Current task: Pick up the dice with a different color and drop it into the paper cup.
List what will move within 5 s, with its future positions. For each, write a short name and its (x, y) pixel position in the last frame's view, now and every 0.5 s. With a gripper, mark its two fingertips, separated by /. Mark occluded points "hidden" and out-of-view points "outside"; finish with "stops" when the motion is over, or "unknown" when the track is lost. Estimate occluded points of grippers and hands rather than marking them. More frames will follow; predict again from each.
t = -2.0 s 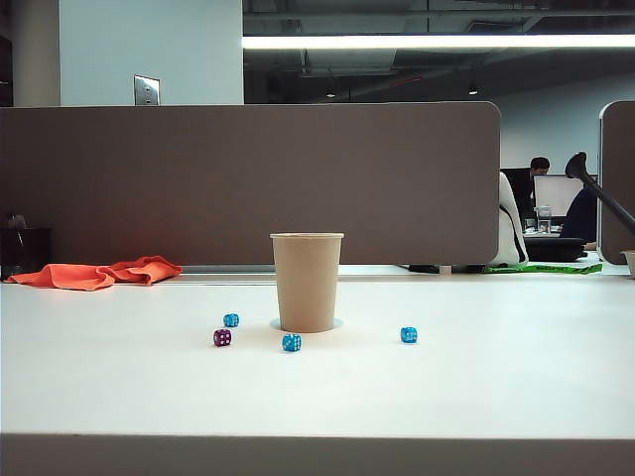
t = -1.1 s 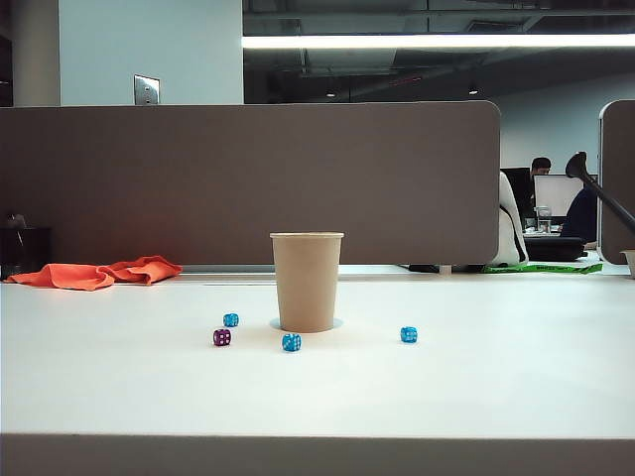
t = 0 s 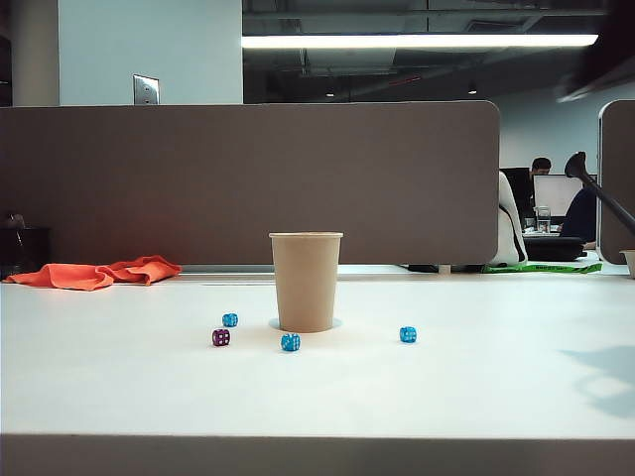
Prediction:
robot's left gripper: outside (15, 171)/(15, 171) (126, 160)/(126, 160) (139, 173)/(139, 173) (139, 173)/(139, 173) (150, 237)/(150, 237) (162, 246)/(169, 259) (164, 260)/(170, 274) (200, 266)/(207, 271) (200, 279)/(207, 283) (197, 291)/(204, 297)
robot's right gripper: (569, 91)/(569, 91) (503, 157)/(503, 157) (479, 126)/(479, 126) (468, 118)/(468, 118) (456, 142)/(456, 142) (456, 153)/(456, 153) (415, 146)/(415, 146) stops

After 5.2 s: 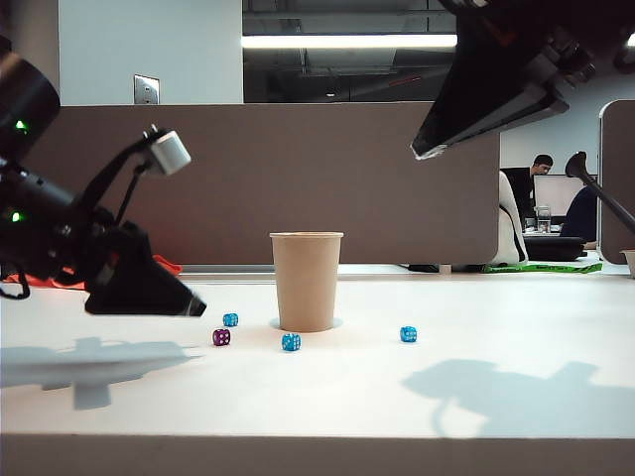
robot's left gripper: (196, 300)/(202, 307) (194, 312)/(200, 321) (208, 295)/(215, 304) (214, 303)/(220, 311) (213, 315)/(219, 323) (220, 311)/(227, 320) (240, 324)/(246, 332) (233, 329)/(241, 338) (232, 331)/(239, 340) (229, 333)/(236, 342) (227, 335)/(232, 341)

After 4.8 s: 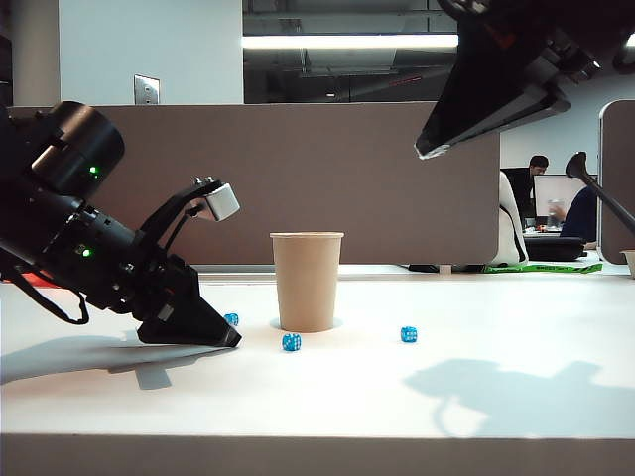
purple die: hidden hidden (245, 254) (261, 223) (290, 169) (300, 186) (302, 207) hidden hidden hidden hidden
robot's left gripper: (227, 334)/(234, 342) (227, 336)/(230, 339) (248, 288)/(251, 289) (266, 200)/(269, 200) (298, 160)/(301, 160) (310, 194)/(313, 195) (303, 194)/(320, 195) (308, 193)/(315, 193) (275, 140)/(275, 140) (208, 111)/(208, 111) (164, 99)/(164, 99)
robot's right gripper: (422, 146)/(422, 146) (422, 146)/(422, 146) (422, 146)/(422, 146) (418, 140)/(418, 140) (415, 134)/(415, 134) (415, 133)/(415, 133) (415, 133)/(415, 133) (415, 133)/(415, 133) (461, 113)/(461, 113) (579, 82)/(579, 82) outside

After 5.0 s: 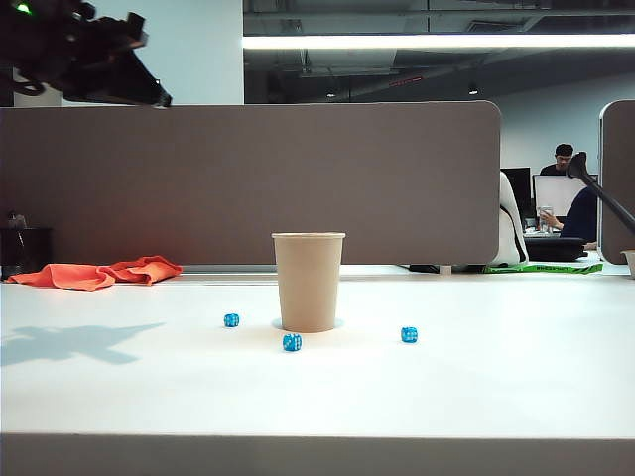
robot's left gripper: (165, 99)/(165, 99) (107, 40)/(107, 40) (50, 21)/(50, 21) outside outside outside outside outside outside outside outside

